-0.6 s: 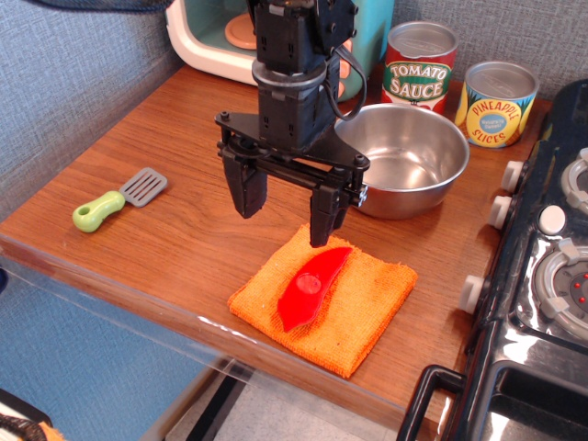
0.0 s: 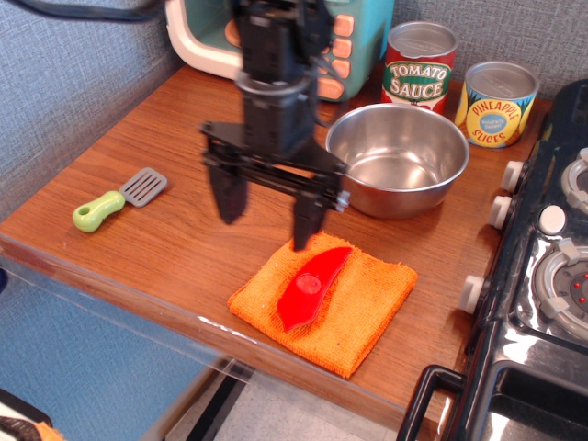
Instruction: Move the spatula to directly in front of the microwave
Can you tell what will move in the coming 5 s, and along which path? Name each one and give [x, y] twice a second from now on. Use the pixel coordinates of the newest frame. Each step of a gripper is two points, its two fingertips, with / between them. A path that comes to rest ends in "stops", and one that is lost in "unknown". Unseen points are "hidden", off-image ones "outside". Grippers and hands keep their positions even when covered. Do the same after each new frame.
grey spatula with green handle: [119, 199] [119, 199] [119, 199] [119, 199] [115, 197] [124, 194] [142, 130] [172, 116] [198, 114] [207, 117] [207, 117]
black robot gripper: [230, 220]/[300, 247] [169, 215]/[232, 241] [108, 211]/[165, 235] [64, 207]/[111, 228] [88, 204]/[114, 217] [98, 202]/[123, 214] [116, 138]/[141, 148] [149, 126]/[171, 135] [175, 123]/[199, 133] [169, 113]/[205, 126] [140, 82]/[187, 96]

